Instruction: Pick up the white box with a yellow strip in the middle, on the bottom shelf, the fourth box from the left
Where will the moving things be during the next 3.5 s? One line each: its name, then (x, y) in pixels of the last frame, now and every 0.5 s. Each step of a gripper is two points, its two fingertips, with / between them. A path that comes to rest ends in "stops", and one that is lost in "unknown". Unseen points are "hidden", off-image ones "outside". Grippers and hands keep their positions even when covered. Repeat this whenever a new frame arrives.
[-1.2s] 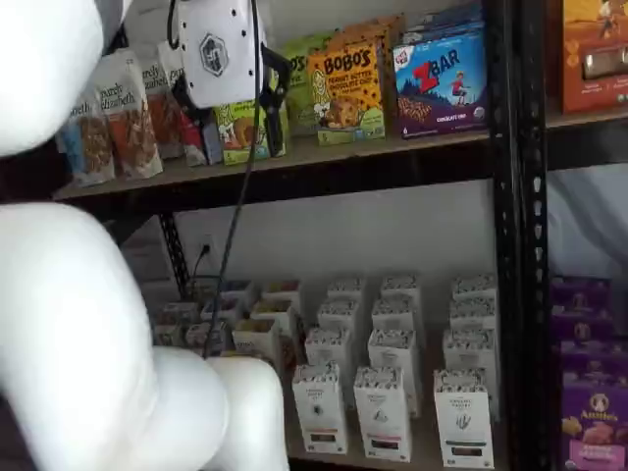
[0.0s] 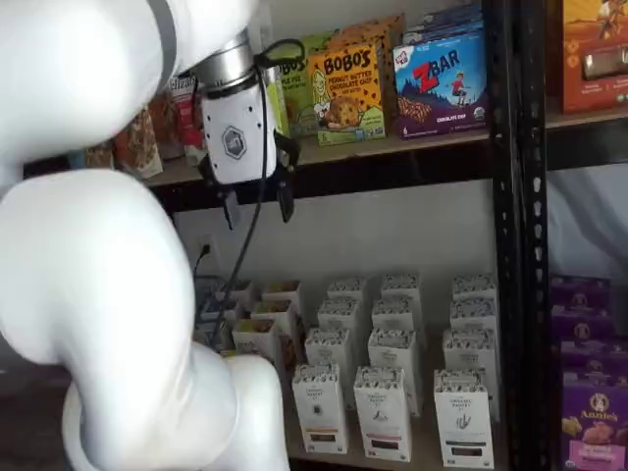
gripper: (238, 217)/(287, 210) (246, 256)/(291, 251) (245, 287)/(286, 281) (247, 305)/(284, 299) (258, 321)/(293, 315) (266, 340)/(301, 337) (275, 357)/(309, 355) (284, 369)/(317, 366)

